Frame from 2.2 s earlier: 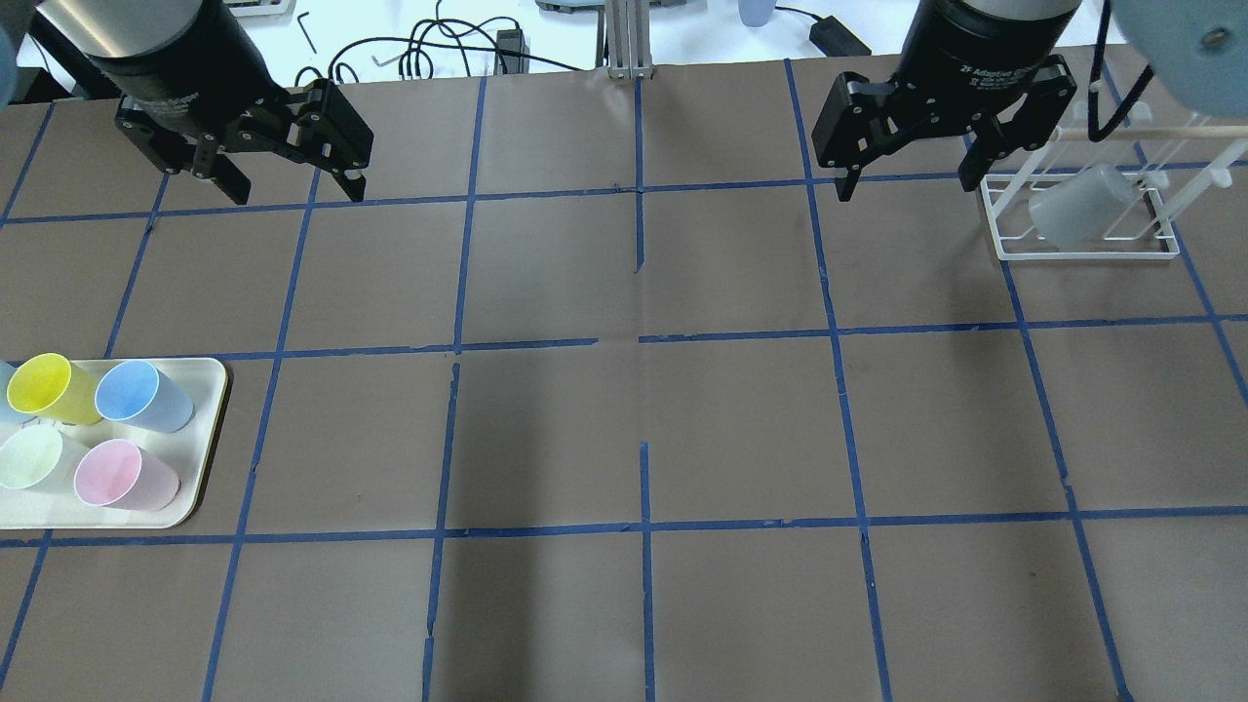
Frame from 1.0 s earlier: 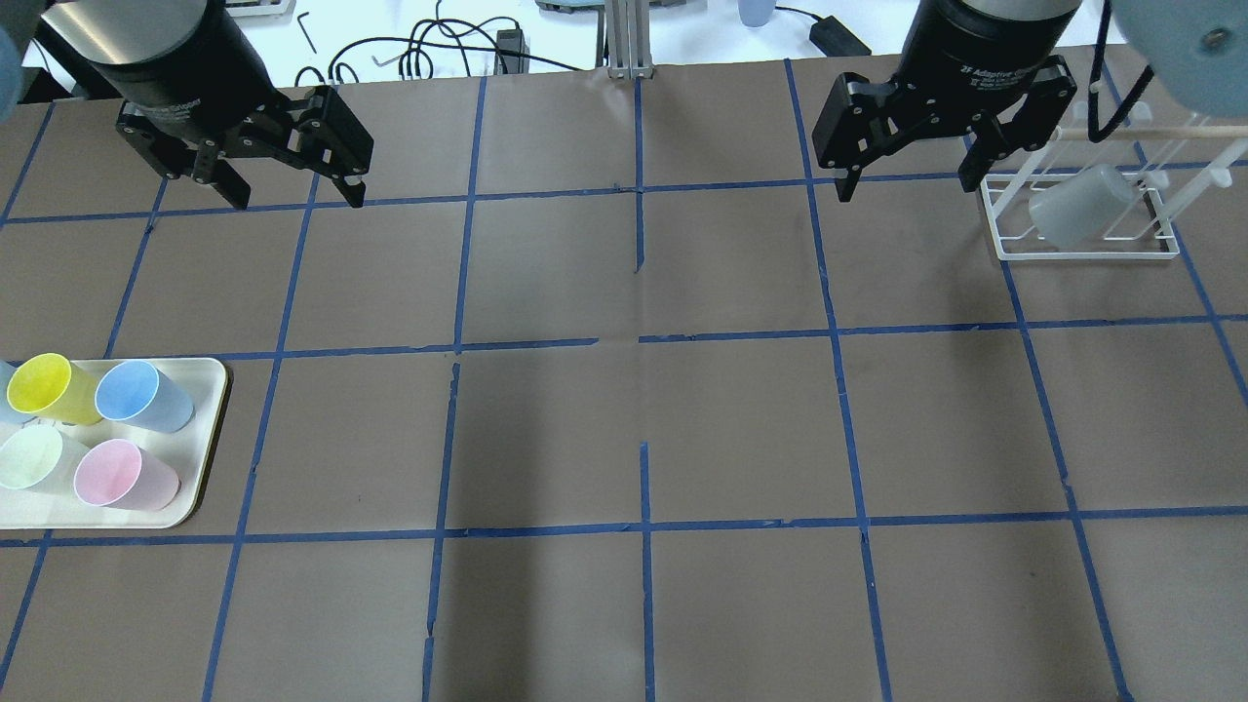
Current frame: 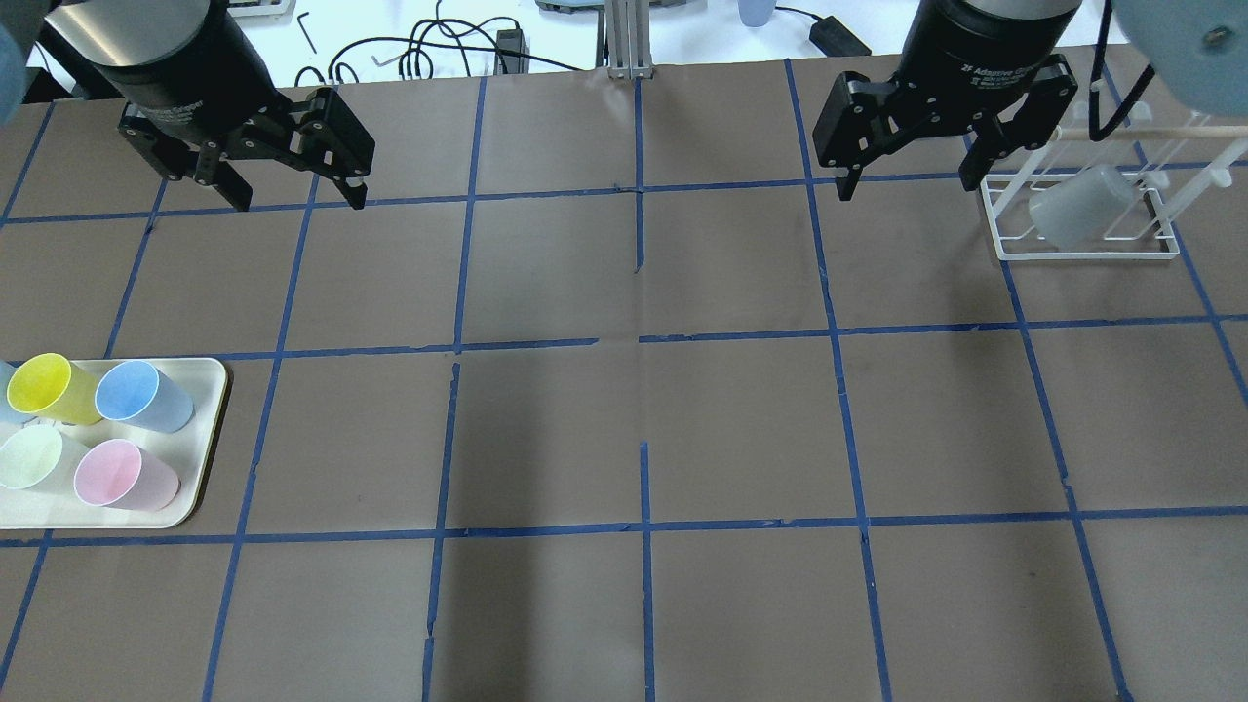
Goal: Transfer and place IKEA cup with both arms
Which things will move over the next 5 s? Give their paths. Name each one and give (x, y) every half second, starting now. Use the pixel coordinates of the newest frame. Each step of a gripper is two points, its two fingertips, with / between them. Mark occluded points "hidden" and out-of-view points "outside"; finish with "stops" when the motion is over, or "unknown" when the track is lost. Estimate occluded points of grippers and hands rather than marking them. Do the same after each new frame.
robot's right gripper: (848, 191)/(961, 183) (847, 190)/(960, 182) (848, 190)/(962, 182) (850, 189)/(964, 180) (851, 188)/(965, 179) (851, 188)/(965, 179) (850, 189)/(964, 180) (849, 189)/(963, 180) (857, 183)/(971, 175) (960, 135)/(1076, 131) (1100, 126)/(1207, 104)

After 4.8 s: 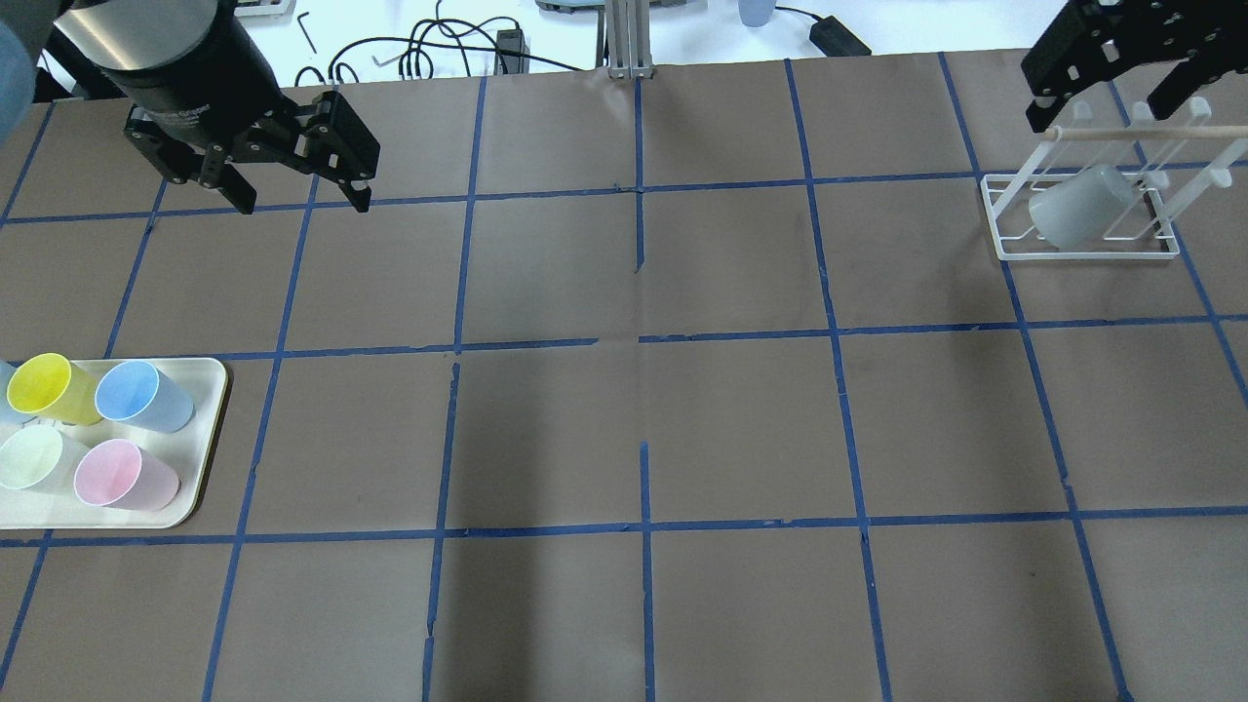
robot's right gripper: (1038, 123)/(1151, 111) (1158, 134)/outside (1178, 161)/(1238, 116) (1139, 189)/(1179, 141) (1107, 215)/(1136, 160) (1091, 220)/(1120, 166) (1093, 222)/(1123, 169) (1096, 220)/(1126, 168) (1089, 219)/(1119, 168) (1090, 225)/(1120, 176) (1085, 223)/(1114, 177)

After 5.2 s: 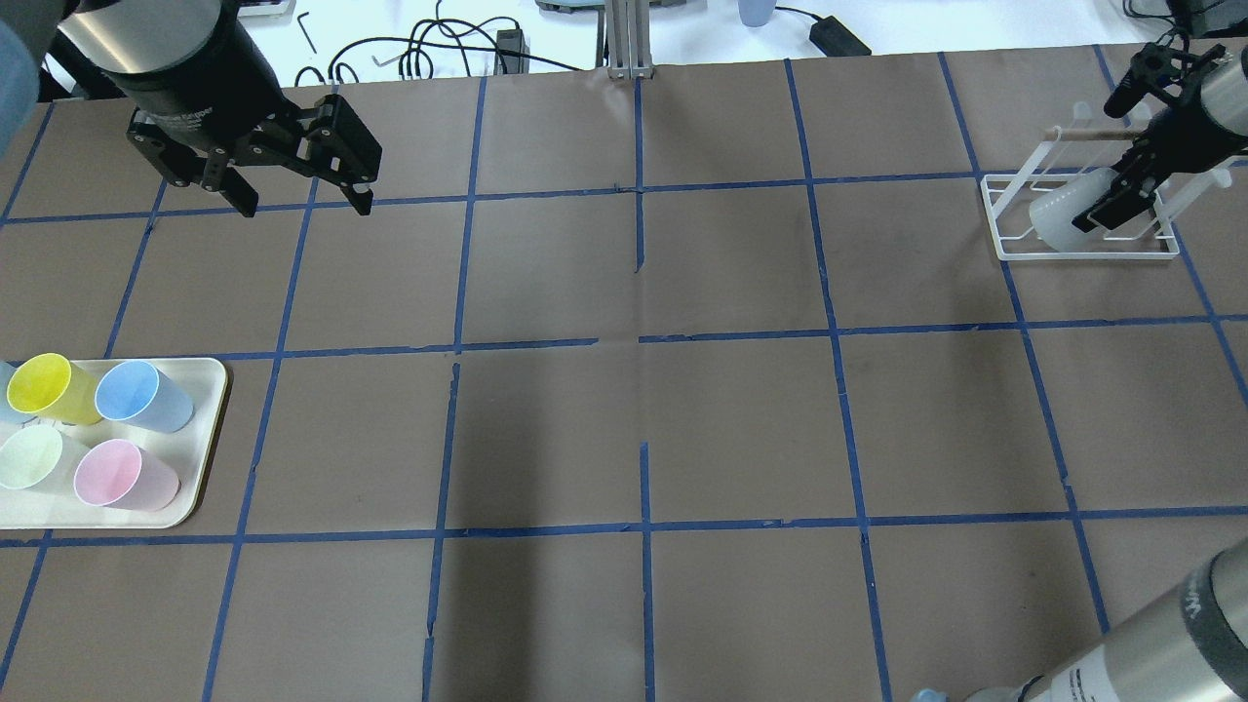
pale grey-white plastic cup: (1076, 209) (1087, 198) (1098, 187) (1088, 188) (1067, 196) (1047, 203) (937, 170) (809, 129) (728, 100) (687, 118) (668, 133)
robot's left gripper: (260, 207)/(365, 205) (260, 208)/(366, 206) (260, 207)/(365, 205) (260, 207)/(366, 205) (264, 207)/(369, 204) (318, 216)/(411, 194) (420, 213)/(482, 154) (529, 192)/(553, 113) (577, 196)/(585, 117) (601, 181)/(608, 97) (621, 189)/(632, 107)
robot's right gripper: (1085, 223)/(1112, 180) (1086, 219)/(1108, 184) (1102, 205)/(1126, 169) (1147, 181)/(1170, 143) (1163, 191)/(1185, 154) (1080, 211)/(1093, 186) (923, 197)/(928, 196) (820, 118)/(819, 148) (739, 83)/(737, 129) (700, 105)/(701, 150) (679, 122)/(682, 166)

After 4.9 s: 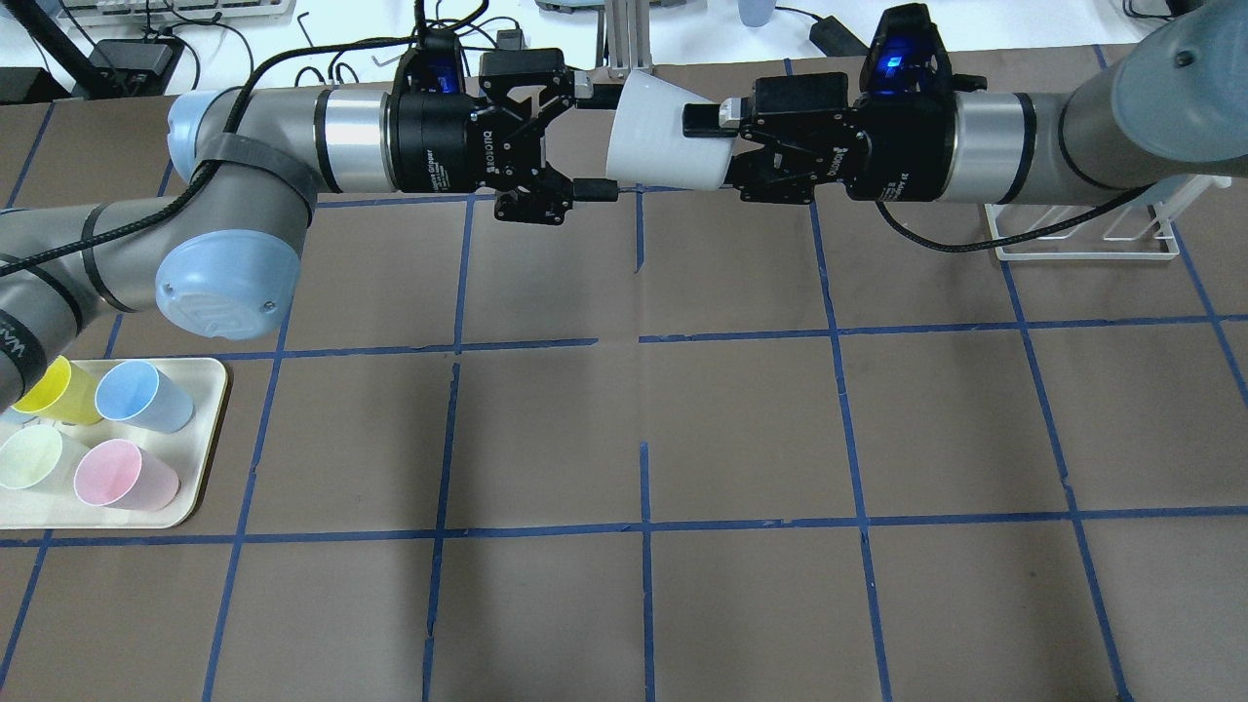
pale grey-white plastic cup: (669, 133) (663, 136) (663, 136) (663, 136) (663, 136) (664, 136) (668, 136) (668, 136) (633, 134) (586, 154) (473, 212)
robot's left gripper: (617, 187)/(627, 103) (637, 193)/(649, 119) (642, 195)/(656, 132) (646, 197)/(658, 153) (650, 201)/(660, 167) (655, 185)/(657, 177) (655, 179)/(656, 174) (653, 176)/(654, 172) (626, 176)/(628, 172) (571, 186)/(573, 183) (468, 241)/(470, 239)
robot's right gripper: (682, 121)/(684, 164) (676, 125)/(679, 168) (676, 125)/(679, 168) (676, 124)/(679, 168) (676, 124)/(679, 168) (676, 125)/(679, 168) (685, 118)/(688, 178) (686, 117)/(688, 177) (707, 94)/(707, 164) (726, 93)/(725, 164) (726, 104)/(726, 176)

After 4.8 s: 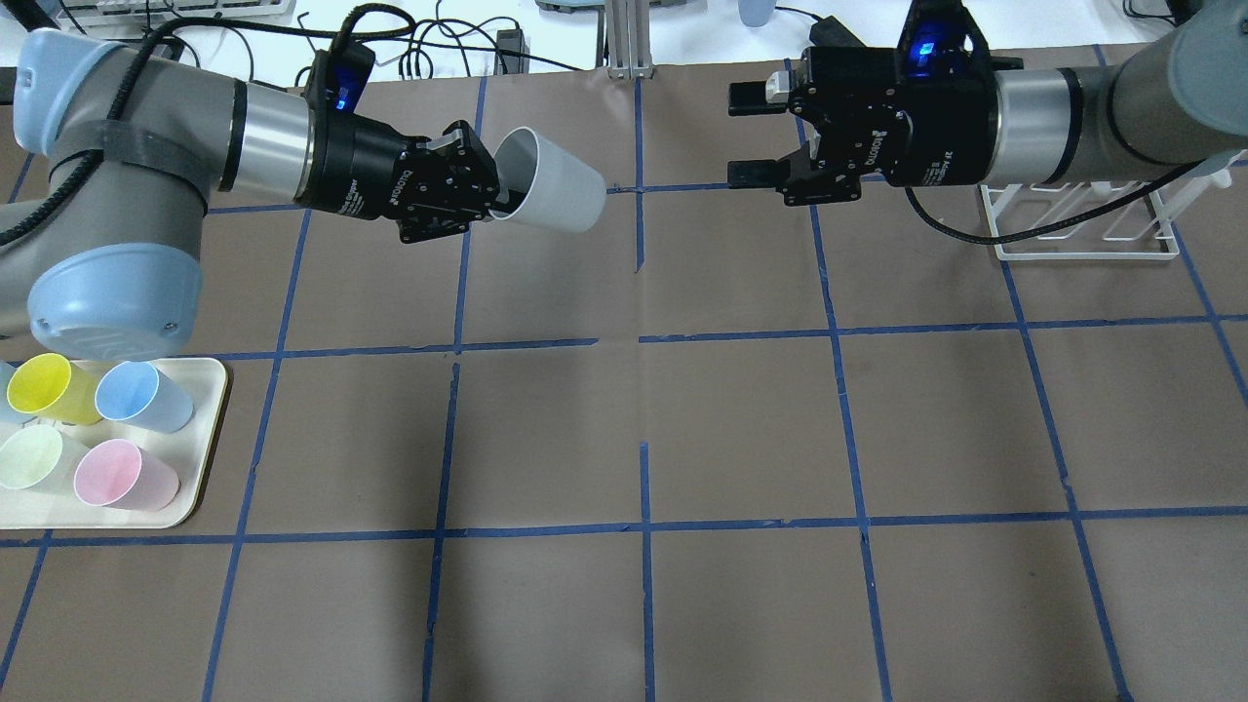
pale grey-white plastic cup: (548, 181) (391, 245) (212, 309) (94, 347) hidden hidden hidden hidden hidden hidden hidden
robot's left gripper: (526, 212)/(529, 209) (383, 263)/(387, 262) (186, 317)/(190, 316) outside outside outside outside outside outside outside outside
robot's right gripper: (726, 101)/(726, 171) (725, 106)/(726, 180) (728, 118)/(733, 193) (736, 145)/(750, 217) (742, 188)/(783, 246) (745, 241)/(814, 275) (815, 254)/(905, 269) (846, 246)/(949, 247) (854, 207)/(960, 206) (854, 194)/(960, 192) (856, 189)/(963, 187)

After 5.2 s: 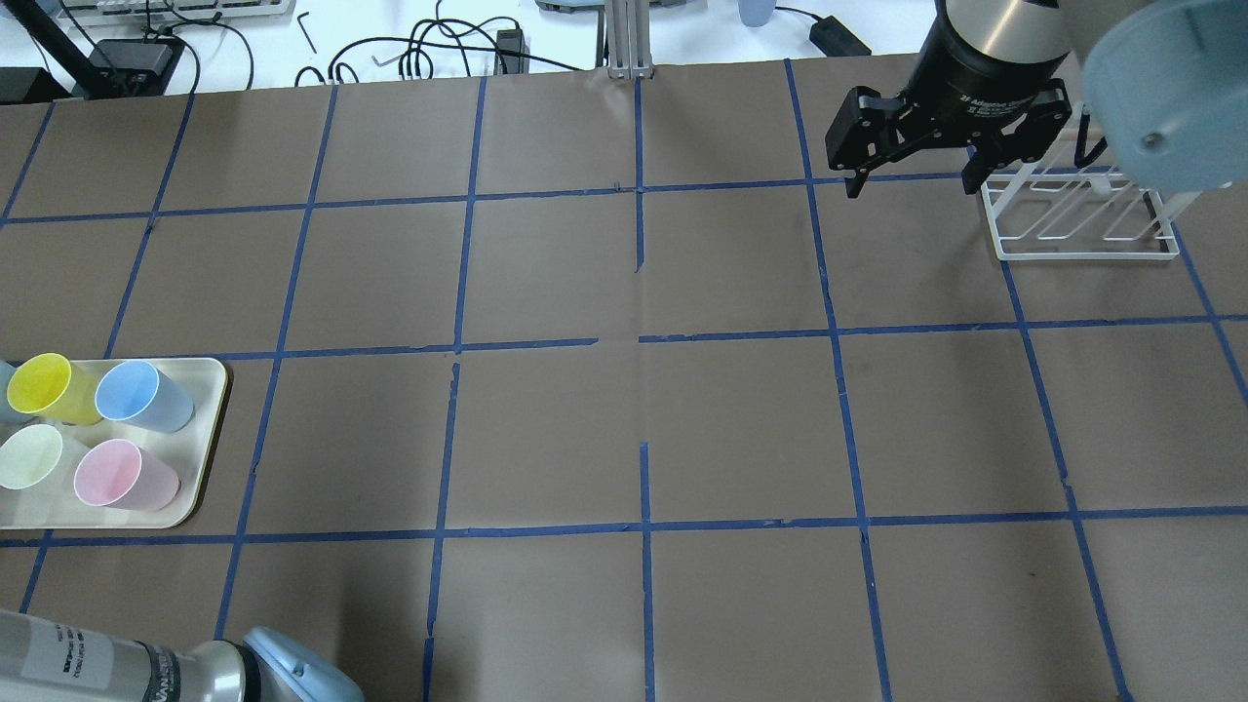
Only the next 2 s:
robot's left gripper: outside outside outside outside (117, 240)/(221, 230)

